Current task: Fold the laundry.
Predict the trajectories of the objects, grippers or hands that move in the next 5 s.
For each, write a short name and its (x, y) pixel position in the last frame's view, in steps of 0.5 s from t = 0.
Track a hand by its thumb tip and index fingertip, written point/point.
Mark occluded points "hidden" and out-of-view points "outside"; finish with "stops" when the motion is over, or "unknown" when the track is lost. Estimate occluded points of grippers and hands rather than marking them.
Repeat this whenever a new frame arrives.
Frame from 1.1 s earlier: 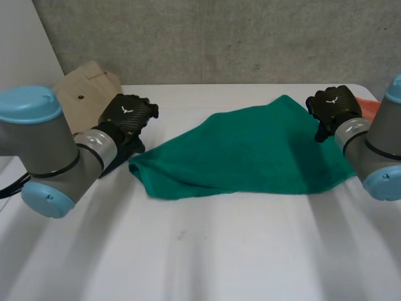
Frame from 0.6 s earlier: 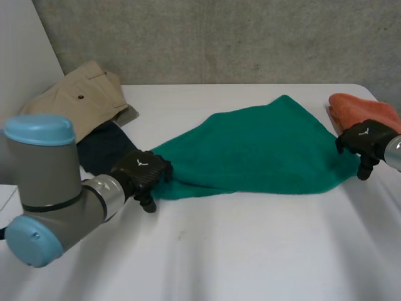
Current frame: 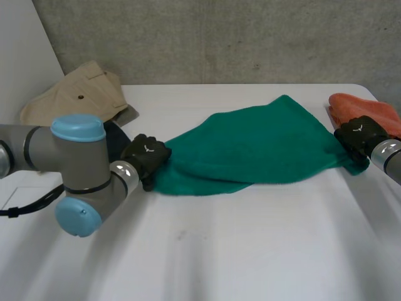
green towel: (254, 149) (252, 147) (231, 145) (229, 147) (228, 147) (228, 147) (228, 147) (224, 143) (225, 146) (244, 142) (236, 15)
left black-gloved robot hand: (148, 188)/(159, 172) (151, 166)/(159, 150) (113, 117)/(122, 100) (108, 133)/(112, 117) (107, 133)/(111, 117) (107, 133)/(111, 117) (108, 133)/(111, 117) (108, 132)/(112, 116) (111, 137)/(116, 122) (124, 164)/(133, 149) outside
right black-gloved robot hand: (360, 161)/(345, 148) (362, 157)/(349, 145) (368, 95)/(354, 83) (329, 185)/(311, 154) (324, 181)/(306, 153) (322, 178)/(304, 151) (320, 182)/(302, 153) (333, 162)/(318, 139) (355, 137)/(344, 126) (368, 159)/(353, 147) outside

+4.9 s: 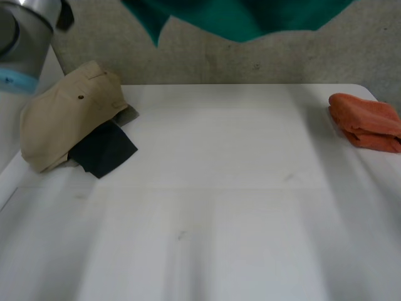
green towel: (238, 5) (225, 54) (212, 104) (204, 146) (218, 162) (232, 177) (238, 181) (218, 9) (219, 134) (233, 188) (229, 173)
left black-gloved robot hand: outside outside outside (120, 199)/(134, 176) (119, 199)/(133, 179) (119, 198)/(132, 182) (125, 161)/(135, 148) outside (125, 154)/(133, 140) (110, 225)/(127, 212) (134, 161)/(144, 149)
right black-gloved robot hand: outside outside outside (324, 153)/(315, 140) (340, 169)/(327, 156) (355, 185)/(339, 172) (358, 165)/(343, 151) outside (325, 148)/(316, 134) (369, 203)/(350, 188) (334, 157)/(325, 140)

